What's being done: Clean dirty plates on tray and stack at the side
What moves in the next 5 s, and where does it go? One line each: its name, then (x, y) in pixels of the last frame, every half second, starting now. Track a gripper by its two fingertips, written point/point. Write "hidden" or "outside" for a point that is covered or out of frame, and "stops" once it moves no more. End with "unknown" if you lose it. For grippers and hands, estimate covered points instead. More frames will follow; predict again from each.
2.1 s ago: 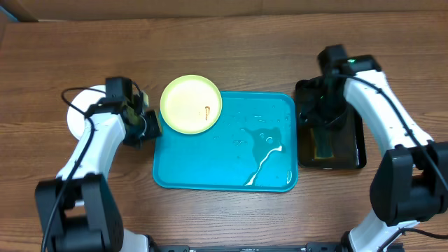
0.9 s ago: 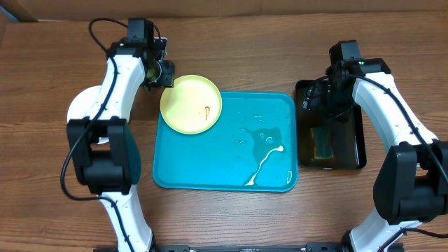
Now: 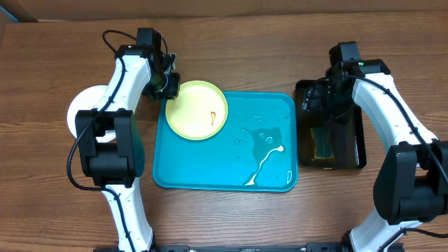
yellow plate: (197, 110) (207, 122) (207, 122) (209, 123) (211, 125) (218, 124) (220, 124) (220, 123) (222, 121) stops
green and yellow sponge: (322, 143) (322, 143) (322, 143) (322, 143) (322, 143) (322, 142) (322, 140) (321, 139) (321, 141) (322, 139) (325, 134)
robot's left gripper: (170, 96)/(176, 96) (186, 116)/(195, 115) (181, 107)/(193, 108) (178, 115)/(185, 115) (181, 133)/(189, 133) (189, 134)/(198, 134) (185, 129)/(196, 128) (185, 125)/(196, 124) (193, 120)/(193, 120) stops
robot's right gripper: (304, 110)/(327, 120) (304, 113)/(328, 123) (304, 116)/(329, 124) (304, 115)/(329, 123) (310, 120)/(339, 128) (315, 137)/(327, 140) (307, 144)/(338, 153) (310, 149)/(330, 155) (314, 133)/(325, 136) (312, 138)/(325, 142) (324, 133)/(324, 133)

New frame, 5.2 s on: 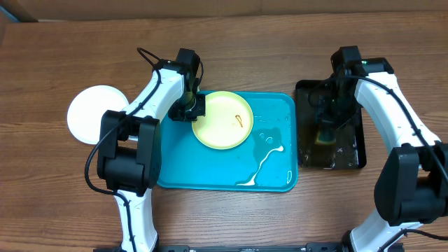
green and yellow sponge: (326, 132) (330, 134) (335, 134) (336, 130) (335, 125) (326, 120) (292, 119) (257, 118) (243, 120) (234, 128) (247, 130)
robot's right gripper: (325, 128)/(325, 128) (326, 128)/(326, 128) (336, 135)/(336, 135) (338, 128)/(338, 128) (337, 128)/(338, 128) (329, 109)/(329, 109) (258, 103)/(258, 103) (247, 110)/(247, 110) (241, 111)/(241, 111) (236, 124)/(236, 124) (236, 103)/(236, 103)

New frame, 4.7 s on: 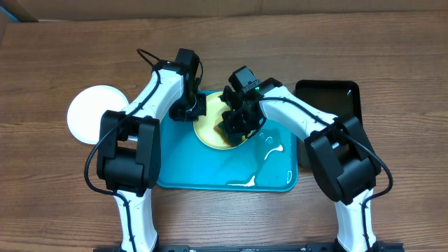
yellow plate: (223, 120) (224, 120) (224, 120) (224, 120) (214, 113) (219, 108) (242, 99) (293, 82) (318, 86) (328, 102) (330, 111)
green and yellow sponge: (228, 132) (259, 129) (290, 126) (321, 124) (321, 124) (321, 124) (321, 124) (321, 124) (321, 124) hidden hidden
robot's left gripper: (196, 120)/(196, 120) (195, 120)/(196, 120) (195, 120)/(196, 120) (196, 122)/(196, 122) (185, 112)/(185, 112) (189, 104)/(189, 104) (212, 95)/(212, 95) (257, 70)/(257, 70) (290, 81)/(291, 81) (313, 95)/(313, 95) (325, 96)/(325, 96)
robot's right gripper: (226, 137)/(226, 137) (269, 92)/(269, 92) (318, 116)/(318, 116) (316, 100)/(349, 110) (369, 77)/(400, 97) (373, 66)/(403, 87) stops

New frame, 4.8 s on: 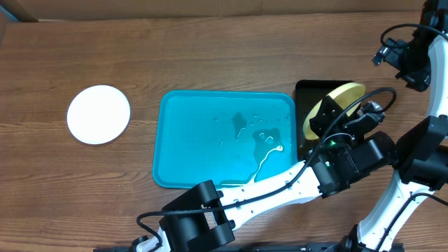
yellow plate: (335, 111) (322, 110) (283, 100) (168, 80) (91, 101) (86, 114) (95, 115) stops
robot's left gripper: (326, 97)/(326, 97) (323, 96)/(323, 96) (270, 87)/(270, 87) (127, 82)/(127, 82) (53, 135)/(53, 135) (62, 133)/(64, 130) (86, 118)/(100, 100) (126, 104)/(152, 89) (130, 104)/(156, 89) stops
robot's right gripper: (375, 66)/(405, 87) (375, 66)/(404, 87) (375, 66)/(404, 87) (375, 66)/(404, 87) (375, 66)/(404, 87) (375, 66)/(404, 87) (375, 66)/(404, 87) (375, 66)/(404, 87) (375, 66)/(404, 87) (368, 65)/(398, 85) (319, 43)/(360, 54)

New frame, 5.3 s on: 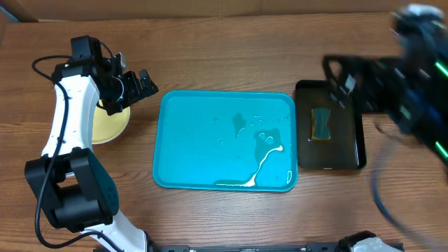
robot's left gripper: (130, 104)/(156, 90) (130, 104)/(156, 90) (129, 104)/(156, 90) (129, 104)/(156, 90) (129, 104)/(156, 90) (129, 104)/(156, 90) (129, 104)/(156, 90) (129, 104)/(156, 90) (134, 79)/(171, 74) (117, 120)/(159, 120) (88, 127)/(139, 138)
robot's right gripper: (327, 67)/(375, 70) (431, 149)/outside (377, 142)/(415, 134) (339, 135)/(368, 133) (324, 143)/(358, 141) stops

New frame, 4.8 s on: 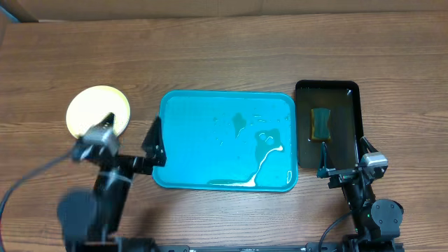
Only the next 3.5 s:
robot's left gripper: (111, 113)/(155, 117) (95, 137)/(139, 142) (121, 145)/(155, 140) (123, 149)/(160, 147) stops

